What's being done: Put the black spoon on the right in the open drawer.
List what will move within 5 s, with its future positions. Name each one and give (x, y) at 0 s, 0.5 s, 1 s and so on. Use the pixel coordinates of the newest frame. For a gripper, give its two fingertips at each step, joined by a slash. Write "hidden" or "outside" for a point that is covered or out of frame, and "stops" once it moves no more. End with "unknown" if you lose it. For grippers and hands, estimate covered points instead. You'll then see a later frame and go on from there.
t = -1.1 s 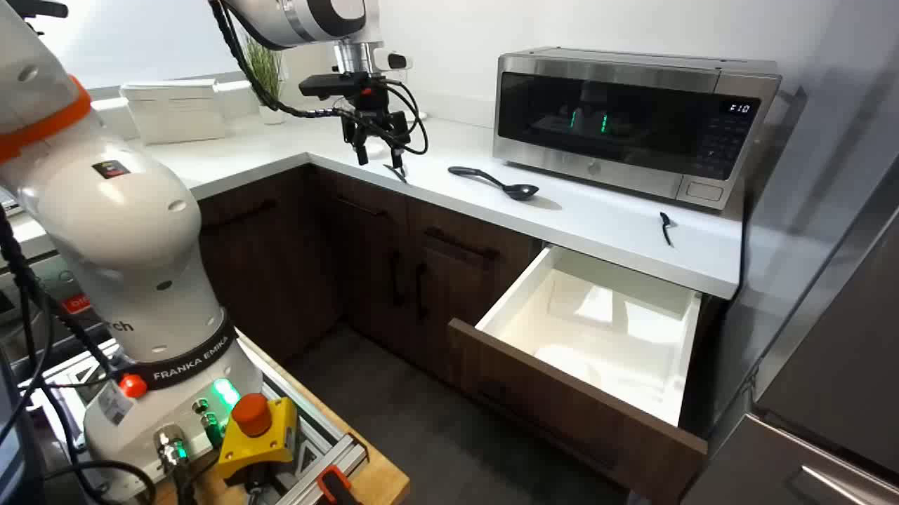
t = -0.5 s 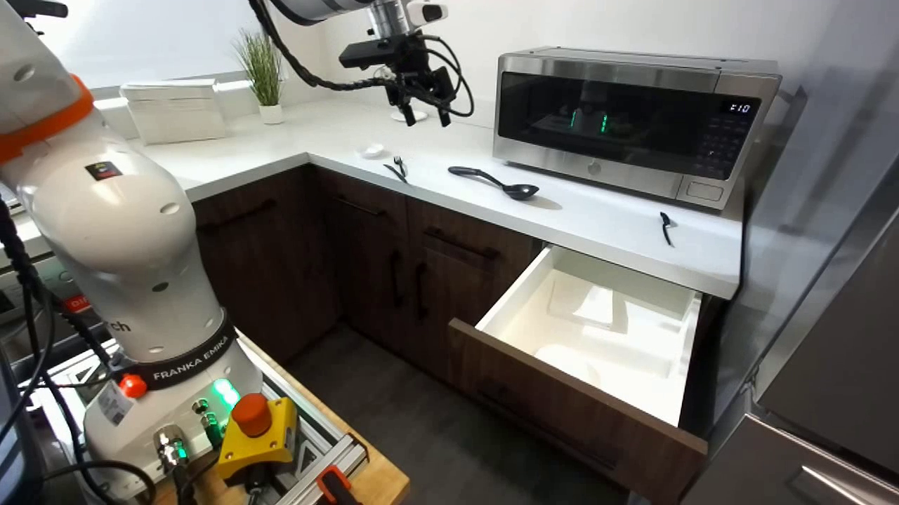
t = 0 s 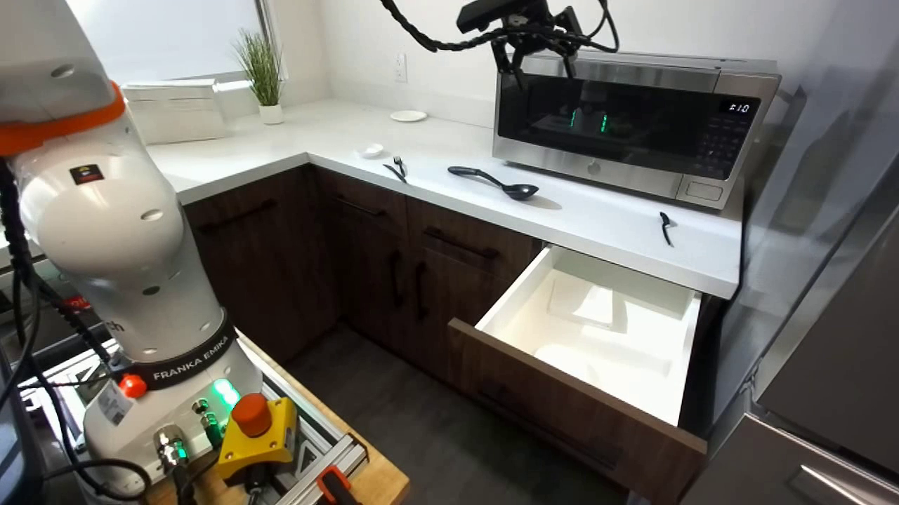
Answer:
gripper: (570, 78)/(526, 91) (577, 74)/(533, 89) (650, 87)/(599, 107) (683, 134)/(629, 149) (697, 135)/(643, 150) (695, 184)/(645, 192) (687, 191)/(640, 196) (676, 208)/(636, 206) (679, 203)/(640, 201) (690, 206)/(649, 207) (699, 207)/(657, 211)

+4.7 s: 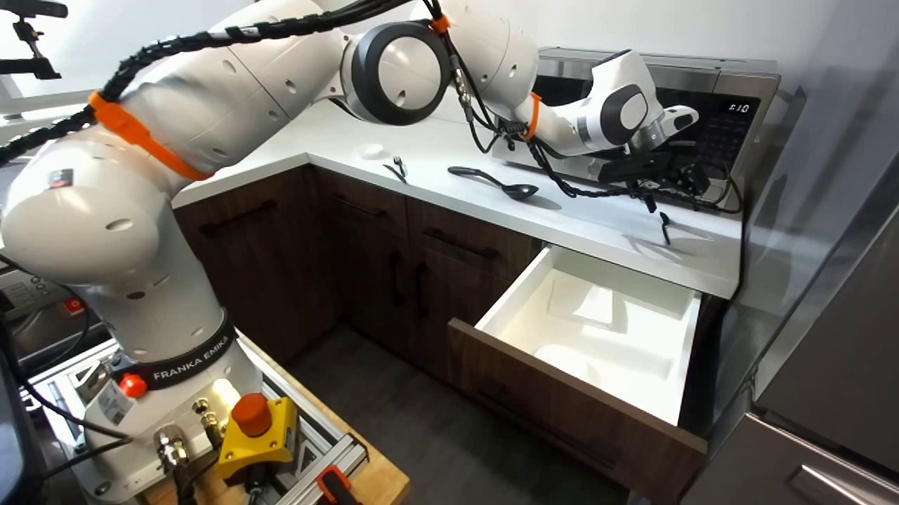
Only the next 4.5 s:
small black spoon: (666, 227) (666, 227) (666, 227) (666, 227) (666, 227) (668, 230) (681, 223) (677, 237) (651, 258) (611, 278)
gripper: (697, 207)/(655, 211) (699, 207)/(657, 212) (697, 212)/(655, 216) (696, 213)/(659, 217) (694, 216)/(662, 220) (683, 221)/(676, 222) (685, 211)/(683, 212) (694, 224)/(692, 224) (657, 249)/(655, 248) (592, 288)/(585, 285)

